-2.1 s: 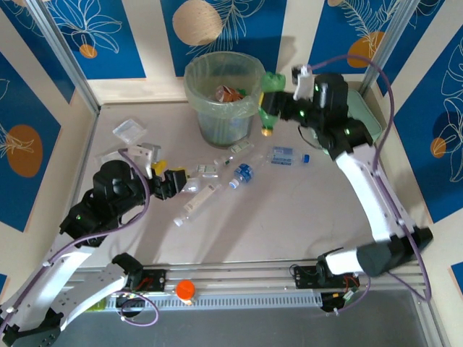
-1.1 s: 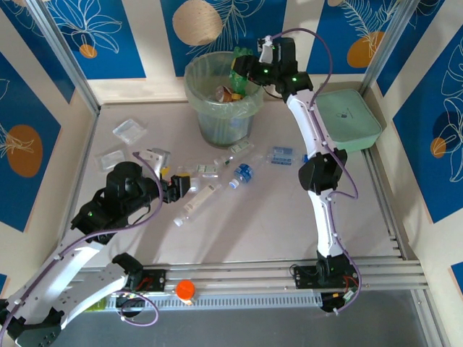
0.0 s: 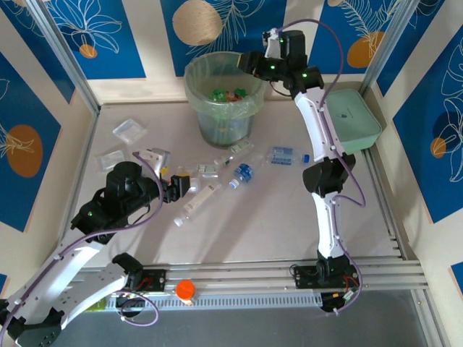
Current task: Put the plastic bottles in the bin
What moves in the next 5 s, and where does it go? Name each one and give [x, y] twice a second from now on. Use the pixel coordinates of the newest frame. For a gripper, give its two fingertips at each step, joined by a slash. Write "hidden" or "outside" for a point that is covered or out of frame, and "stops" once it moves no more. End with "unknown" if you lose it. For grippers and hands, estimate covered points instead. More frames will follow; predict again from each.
blue-label bottle with white cap: [247, 170] [247, 170] [247, 170] [247, 170] [247, 170] [245, 170] [242, 169] [251, 137] [252, 107] [242, 88] [231, 69]
robot's left gripper: [168, 167]/[188, 174] [176, 172]/[194, 179] [220, 171]/[237, 182] [243, 162]/[258, 172] [242, 163]/[256, 173] [240, 167]/[251, 175] [235, 167]/[245, 176] [245, 144]/[257, 152] [234, 72]/[246, 72] [226, 68]/[234, 59] [223, 74]/[234, 58]
robot's right gripper: [239, 63]/[248, 66] [259, 96]/[270, 96] [286, 168]/[299, 170] [302, 181]/[316, 184] [302, 188]/[316, 191] [300, 191]/[313, 194] [300, 192]/[313, 194] [299, 188]/[312, 191] [289, 178]/[301, 182] [271, 182]/[285, 184] [268, 182]/[282, 183]

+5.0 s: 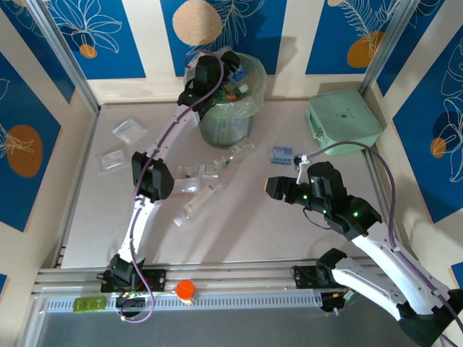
blue-label bottle with white cap: [231, 69] [231, 75] [231, 80] stops
clear bottle with blue cap: [287, 156] [287, 156] [287, 156] [287, 156] [287, 156] [287, 156] [287, 156] [288, 161] [286, 167] [274, 178] [268, 183]
robot's left gripper: [223, 74]/[234, 58] [222, 73]/[235, 57] [208, 61]/[230, 48] [189, 157]/[212, 150] [169, 178]/[193, 177] [168, 171]/[193, 175] [168, 171]/[193, 175] [168, 171]/[193, 175] [187, 176]/[209, 182] [232, 179]/[251, 190] [251, 187]/[266, 198]
robot's right gripper: [268, 182]/[282, 182] [269, 180]/[283, 180] [278, 171]/[293, 170] [285, 170]/[300, 172] [295, 156]/[303, 169] [293, 139]/[299, 161] [289, 148]/[293, 163] [293, 155]/[296, 167] [292, 157]/[299, 170] [278, 166]/[289, 177] [267, 174]/[279, 183]

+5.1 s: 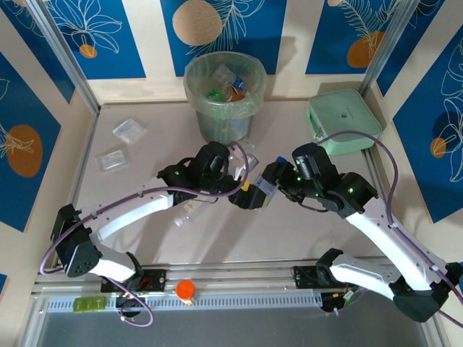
blue-label bottle with white cap: [231, 80] [231, 80] [231, 80] [231, 80] [231, 80] [228, 82] [225, 85] stops
clear bottle with blue cap: [267, 184] [267, 182] [256, 158] [230, 102] [210, 60] [216, 68] [222, 77] [225, 82] stops
robot's left gripper: [253, 189]/[267, 200] [260, 192]/[268, 198] [252, 160]/[261, 165] [220, 69]/[231, 68] [205, 75]/[218, 74] [205, 83]/[221, 78] [201, 76]/[219, 70] [180, 99]/[201, 97] [174, 174]/[196, 174] [185, 198]/[208, 202] [190, 202]/[209, 210]
robot's right gripper: [266, 174]/[278, 183] [261, 173]/[278, 185] [284, 158]/[301, 169] [292, 163]/[313, 172] [285, 167]/[307, 175] [284, 165]/[306, 173] [286, 165]/[307, 173] [277, 170]/[297, 172] [272, 186]/[289, 185] [274, 189]/[290, 187] [273, 191]/[290, 189]

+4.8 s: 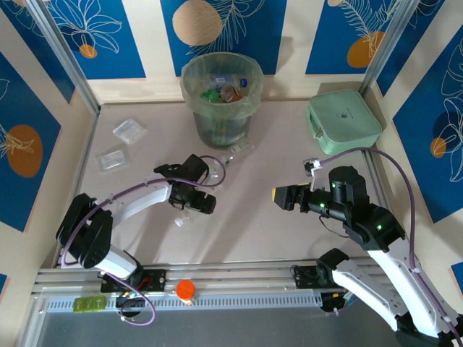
tall clear bottle with cream label: [198, 202] [201, 201] [203, 200] [229, 183] [240, 173] [242, 172] [246, 165] [252, 89] [247, 76] [240, 67] [236, 73]
robot's left gripper: [188, 201]/[209, 208] [190, 203]/[205, 212] [193, 203]/[205, 210] [223, 187]/[232, 192] [237, 180]/[239, 183] [238, 180]/[238, 184] [226, 173]/[234, 181] [165, 158]/[191, 168] [170, 165]/[194, 176] stops
robot's right gripper: [274, 190]/[290, 187] [273, 192]/[290, 190] [272, 192]/[289, 190] [262, 182]/[274, 178] [249, 164]/[254, 161] [243, 167]/[245, 163] [248, 157]/[251, 155] [254, 81]/[261, 87] [246, 39]/[254, 44] [233, 63]/[245, 61] [233, 67]/[248, 60]

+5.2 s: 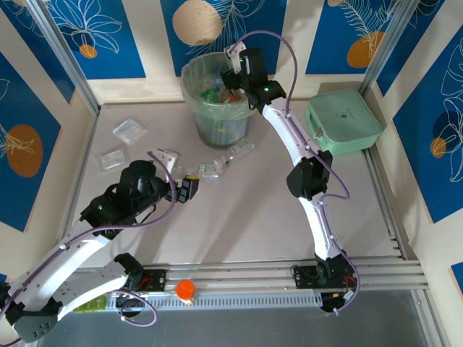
clear bottle with red cap: [174, 187] [174, 187] [174, 187] [174, 187] [174, 187] [174, 187] [174, 187] [174, 186] [174, 185] [169, 179] [179, 129]
robot's left gripper: [169, 165]/[194, 177] [168, 165]/[193, 175] [167, 164]/[192, 175] [167, 164]/[192, 175] [164, 163]/[190, 172] [155, 174]/[182, 167] [156, 199]/[169, 175] [164, 196]/[171, 174] [168, 191]/[172, 177] [161, 183]/[165, 170] [155, 116]/[163, 105]
robot's right gripper: [228, 73]/[247, 63] [220, 66]/[238, 58] [223, 60]/[236, 56] [226, 73]/[238, 70] [226, 52]/[240, 48] [247, 108]/[263, 107] [275, 154]/[290, 156] [288, 162]/[302, 163] [289, 163]/[304, 164] [290, 165]/[305, 165] [286, 167]/[301, 166]

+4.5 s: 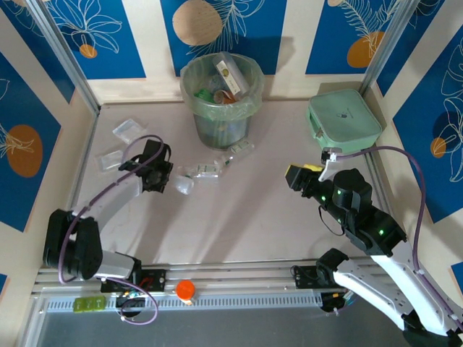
clear bottle with red cap: [169, 179] [179, 129] [190, 80] [196, 80] [202, 80] [208, 80] hidden hidden [203, 78] stops
robot's left gripper: [160, 183]/[165, 169] [155, 114]/[163, 103] [182, 74]/[190, 64] [202, 75]/[211, 66] [202, 85]/[214, 70] [195, 74]/[205, 64] [210, 65]/[233, 64] [199, 74]/[213, 73] [194, 72]/[206, 70] [193, 76]/[206, 74] [165, 74]/[179, 70]
robot's right gripper: [290, 165]/[305, 165] [286, 167]/[301, 166] [278, 170]/[292, 169] [269, 177]/[283, 175] [266, 181]/[280, 178] [264, 179]/[279, 177] [263, 180]/[278, 178] [261, 182]/[275, 180] stops

